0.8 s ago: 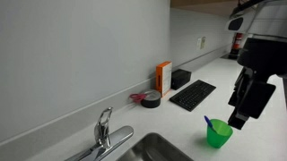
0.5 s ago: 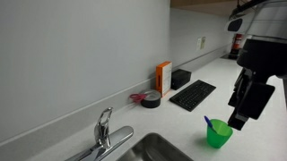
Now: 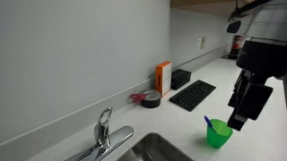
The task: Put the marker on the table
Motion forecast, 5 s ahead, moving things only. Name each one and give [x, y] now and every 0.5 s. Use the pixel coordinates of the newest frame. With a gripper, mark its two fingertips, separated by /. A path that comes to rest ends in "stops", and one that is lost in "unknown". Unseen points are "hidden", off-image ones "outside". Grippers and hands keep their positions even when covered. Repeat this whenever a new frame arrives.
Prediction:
gray marker with blue cap: [214, 129] [214, 129] [214, 129] [214, 129] [214, 129] [214, 129] [214, 129] [218, 130] [222, 126] [223, 115] [229, 106]
green plastic cup: [219, 133] [219, 133] [219, 133] [219, 133] [219, 133] [219, 133] [219, 133] [222, 140] [224, 145] stops
gripper: [233, 107]/[233, 126] [229, 110]/[225, 127] [223, 113]/[216, 127] [222, 114]/[215, 129] [216, 116]/[208, 130] [210, 117]/[200, 129] [206, 120]/[200, 127] [207, 122]/[206, 123] [212, 116]/[211, 116] [213, 105]/[213, 105] [220, 92]/[220, 92]

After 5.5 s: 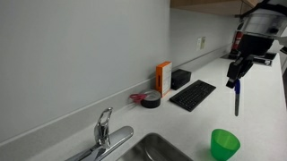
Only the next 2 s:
gray marker with blue cap: [237, 98] [235, 101] [228, 106] [229, 109] [228, 120]
gripper: [230, 87]/[229, 87] [229, 89]/[228, 89] [220, 96]/[220, 97] [223, 100]/[222, 100] [226, 101]/[222, 102]

